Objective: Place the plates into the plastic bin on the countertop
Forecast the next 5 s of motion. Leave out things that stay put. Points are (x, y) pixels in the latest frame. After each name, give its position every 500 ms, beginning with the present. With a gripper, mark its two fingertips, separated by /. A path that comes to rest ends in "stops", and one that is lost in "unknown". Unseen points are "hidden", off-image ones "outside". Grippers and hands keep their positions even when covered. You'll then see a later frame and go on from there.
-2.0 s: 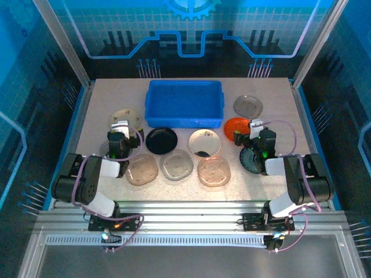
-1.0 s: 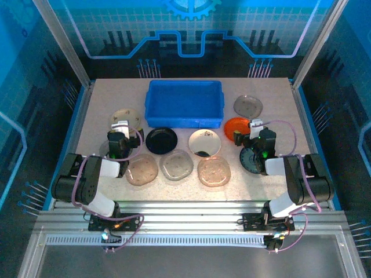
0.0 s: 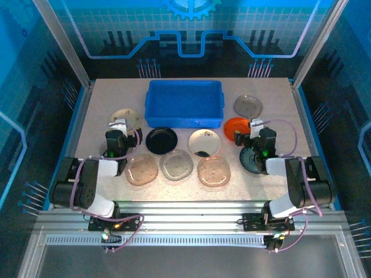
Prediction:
smoky transparent plate: (248, 107) (248, 107) (248, 107) (248, 107) (248, 106) (249, 101) (249, 85) (212, 76) (184, 87) (183, 92) (196, 94)
robot's left gripper: (116, 130)/(136, 129) (106, 104)/(126, 96) (133, 99)/(148, 91) (140, 97)/(153, 89) (148, 95)/(161, 87) (151, 93)/(164, 86) (157, 95)/(170, 89) (161, 92)/(174, 87) (166, 96)/(176, 91) (172, 94)/(172, 94) (184, 95)/(185, 95)
robot's right gripper: (238, 131)/(257, 128) (256, 87)/(276, 92) (257, 98)/(264, 103) (259, 109)/(263, 113) (257, 112)/(260, 115) (257, 113)/(258, 113) (269, 88)/(269, 88) (224, 83)/(224, 83) (198, 90)/(198, 90) (193, 94)/(200, 96) (224, 85)/(233, 89)

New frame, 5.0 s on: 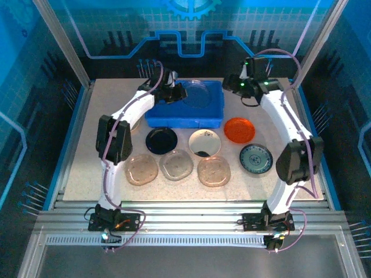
smoky transparent plate: (196, 94) (202, 102) (204, 106) stops
blue-green patterned plate: (256, 159) (256, 159) (256, 159) (256, 159) (256, 159) (256, 159) (256, 159) (256, 159) (256, 159) (255, 154) (253, 147)
robot's left gripper: (184, 96)/(185, 95) (193, 103)/(193, 103) (191, 107)/(195, 105) (188, 106)/(198, 102) (186, 88)/(198, 84) (221, 131)/(230, 132) (235, 149)/(241, 150) (236, 152)/(243, 152) (239, 154)/(245, 155) (243, 156)/(243, 156) (240, 147)/(241, 147)
robot's right gripper: (224, 85)/(234, 89) (235, 96)/(245, 101) (236, 106)/(246, 111) (240, 110)/(249, 114) (259, 124)/(268, 129) (264, 135)/(272, 142) (269, 140)/(275, 147) (269, 140)/(275, 148) (268, 141)/(274, 149) (268, 140)/(273, 147) (271, 132)/(278, 140)

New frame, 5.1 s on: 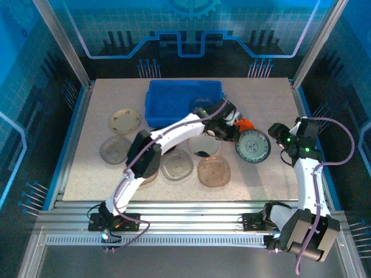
blue-green patterned plate: (253, 146) (243, 132) (232, 117) (221, 98) (186, 89) (176, 101) (170, 108) stops
robot's left gripper: (237, 140)/(238, 140) (220, 120)/(220, 120) (218, 121)/(218, 121) (176, 125)/(194, 123) (145, 121)/(163, 116) (131, 121)/(147, 113) (130, 122)/(146, 113) (130, 122)/(146, 113) (127, 117)/(142, 107) (141, 129)/(155, 120) (159, 139)/(174, 134)
robot's right gripper: (272, 129)/(280, 137) (258, 123)/(264, 128) (246, 124)/(246, 124) (232, 100)/(233, 100) (196, 89)/(196, 89) (185, 103)/(185, 103) (177, 105)/(181, 107) (176, 104)/(181, 107) (180, 100)/(185, 102) (212, 114)/(221, 117) (228, 155)/(234, 157)

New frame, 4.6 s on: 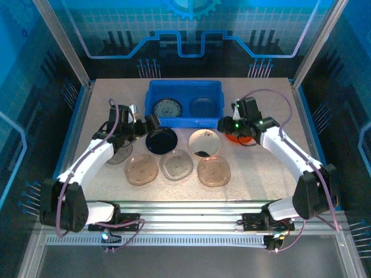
pink transparent plate: (214, 171) (214, 171) (214, 171) (214, 169) (214, 167) (209, 152) (206, 143) (203, 121) (200, 98) (199, 87) (200, 99)
robot's left gripper: (143, 131)/(157, 123) (163, 142)/(178, 138) (167, 145)/(182, 141) (168, 145)/(182, 141) (169, 143)/(183, 139) (181, 141)/(194, 139) (191, 138)/(191, 138) (185, 116)/(186, 116) (184, 95)/(184, 95) (184, 87)/(184, 87) (185, 99)/(185, 99)
robot's right gripper: (219, 126)/(227, 128) (228, 160)/(235, 161) (226, 167)/(232, 169) (227, 170)/(230, 171) (228, 170)/(228, 170) (225, 151)/(225, 151) (221, 143)/(222, 143) (230, 126)/(241, 132) (237, 119)/(248, 126) (241, 119)/(252, 127) (238, 120)/(248, 128)

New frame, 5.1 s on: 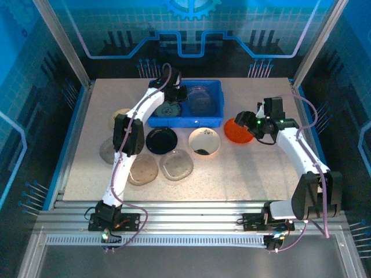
robot's left gripper: (185, 99)/(185, 99) (184, 101)/(191, 98) (180, 100)/(189, 98) (175, 132)/(185, 131) (184, 131)/(196, 129) (187, 131)/(198, 129) (187, 131)/(198, 130) (188, 131)/(199, 129) (189, 130)/(200, 128) (187, 129)/(199, 127) (185, 126)/(196, 124)
robot's right gripper: (236, 121)/(246, 129) (227, 125)/(238, 132) (214, 140)/(223, 143) (217, 151)/(226, 154) (243, 142)/(249, 148) (248, 142)/(251, 147) (248, 142)/(250, 147) (251, 135)/(255, 142) (247, 132)/(251, 138) (248, 134)/(248, 134) (257, 128)/(257, 128)

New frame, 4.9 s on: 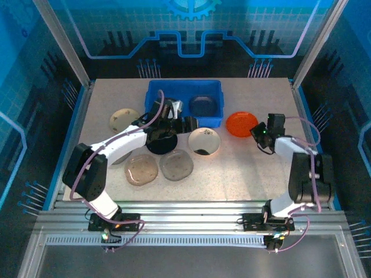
orange plate: (242, 124) (223, 123) (203, 122) (194, 121) (185, 113) (178, 105) (173, 100) (172, 102) (166, 104) stops
robot's left gripper: (185, 127)/(197, 125) (185, 125)/(197, 123) (186, 124)/(196, 122) (183, 123)/(184, 122) (171, 123)/(180, 117) (158, 133)/(171, 127) (154, 135)/(168, 130) (151, 137)/(165, 132) stops
robot's right gripper: (253, 132)/(253, 132) (248, 120)/(248, 120) (217, 126)/(217, 126) (204, 117)/(209, 121) (197, 113)/(197, 113) (191, 98)/(191, 98) (185, 99)/(186, 99) (184, 101)/(184, 101) (176, 103)/(176, 103) (173, 105)/(179, 107) (173, 98)/(181, 100)

